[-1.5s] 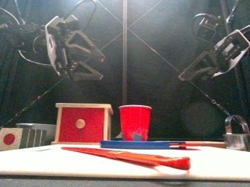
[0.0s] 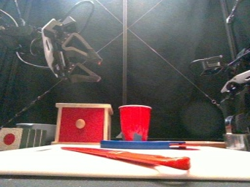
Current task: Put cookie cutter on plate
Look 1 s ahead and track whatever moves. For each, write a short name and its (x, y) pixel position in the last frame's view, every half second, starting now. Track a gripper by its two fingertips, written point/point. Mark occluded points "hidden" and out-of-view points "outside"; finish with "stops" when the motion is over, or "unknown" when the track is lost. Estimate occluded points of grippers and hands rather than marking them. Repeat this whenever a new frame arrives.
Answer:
metal cookie cutter with handle: (237, 137) (192, 107) (176, 121)
right gripper: (231, 132)/(239, 134) (192, 104)/(197, 105) (175, 116)/(179, 117)

